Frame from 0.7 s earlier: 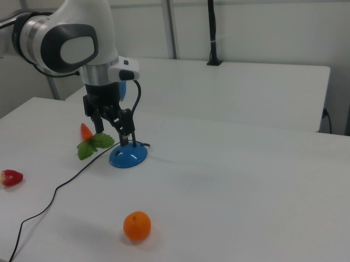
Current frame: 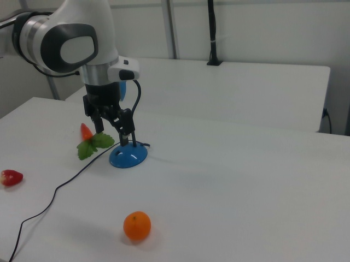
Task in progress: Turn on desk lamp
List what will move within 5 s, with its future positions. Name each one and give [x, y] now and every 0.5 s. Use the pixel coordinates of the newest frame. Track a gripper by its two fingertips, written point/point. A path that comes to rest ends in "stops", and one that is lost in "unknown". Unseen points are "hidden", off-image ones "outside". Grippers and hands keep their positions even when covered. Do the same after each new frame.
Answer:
black two-finger gripper: [100, 132]/[124, 145] [103, 137]/[120, 146] [107, 142]/[115, 146] [110, 143]/[114, 145] [112, 141]/[116, 143] [114, 140]/[117, 142] [117, 143]/[120, 145] [120, 147]/[123, 148] [124, 151]/[126, 152] [125, 154]/[127, 155] [123, 154]/[126, 156]

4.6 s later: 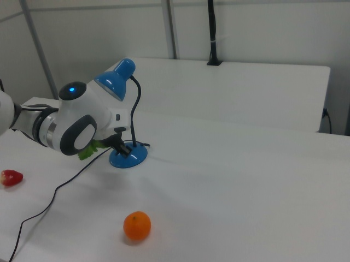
black two-finger gripper: [125, 154]/[127, 156] [123, 154]/[125, 156] [120, 153]/[123, 155] [118, 153]/[121, 155] [118, 151]/[121, 153] [117, 150]/[120, 152] [117, 149]/[120, 151] [118, 149]/[121, 151] [115, 148]/[118, 149] [111, 146]/[114, 148] [107, 143]/[111, 146]

